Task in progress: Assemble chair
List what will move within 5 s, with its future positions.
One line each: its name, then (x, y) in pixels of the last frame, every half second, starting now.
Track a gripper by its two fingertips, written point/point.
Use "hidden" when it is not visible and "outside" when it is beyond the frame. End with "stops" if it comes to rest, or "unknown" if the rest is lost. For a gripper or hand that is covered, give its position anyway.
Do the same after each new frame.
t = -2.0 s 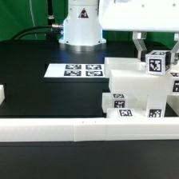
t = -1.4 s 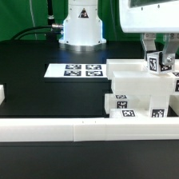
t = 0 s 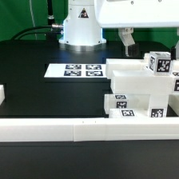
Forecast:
gripper: (136, 55)/(173, 58) (142, 53)/outside (138, 55)/outside (137, 57)/(175, 55) (149, 60)/(168, 59) (150, 60)/(167, 60) (150, 59)/(168, 60) (151, 59)/(167, 61) (156, 58)/(164, 61) (151, 57)/(171, 62) (143, 58)/(177, 62)

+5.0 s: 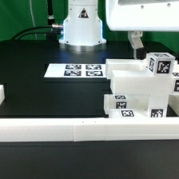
gripper: (143, 58)/(177, 62) (141, 61)/outside (141, 61)/outside (151, 62)/(168, 61) (150, 62)/(169, 63) (152, 61)/(169, 63) (155, 61)/(170, 63) (146, 62)/outside (139, 64)/outside (141, 63)/outside (142, 64)/(176, 62)

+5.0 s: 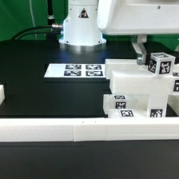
white chair assembly: (147, 89) (147, 89) (147, 89) (149, 89) (149, 89) (149, 89) (149, 89) (149, 89) (149, 89) (147, 89) (150, 88)
gripper: (142, 64)/(176, 62) (151, 63)/(168, 63) (149, 63)/(168, 64) (153, 63)/(169, 65) (152, 63)/(172, 66) (143, 62)/outside (139, 63)/outside (141, 65)/(177, 63) (146, 65)/(173, 63) (150, 65)/(168, 64) (150, 64)/(168, 65)

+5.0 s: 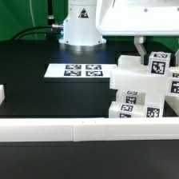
gripper: (150, 64)/(168, 65) (145, 64)/(176, 66) (149, 47)/outside (151, 33)/outside (158, 34)/outside (162, 41)/outside (150, 49)/outside (144, 54)/(174, 53) (140, 57)/(170, 56) (131, 61)/(159, 60) (128, 66)/(156, 65)

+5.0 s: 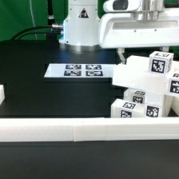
gripper: (128, 66)/(156, 65) (127, 73)/(153, 72) (126, 80)/(152, 80) (125, 81)/(151, 81) (126, 82)/(151, 82) (127, 82)/(152, 82) (127, 82)/(152, 81) (124, 81)/(150, 81) (123, 81)/(150, 82) (121, 80)/(146, 83) (126, 81)/(137, 82)

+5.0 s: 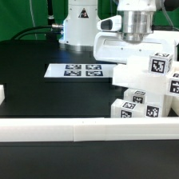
gripper: (126, 81)/(137, 82) (130, 82)/(131, 82) (129, 81)/(132, 82) (121, 77)/(145, 79) (122, 71)/(148, 74) (121, 71)/(147, 73) (118, 70)/(143, 72) (120, 73)/(145, 75) (121, 75)/(145, 78) (128, 76)/(138, 77) (140, 59)/(152, 59)

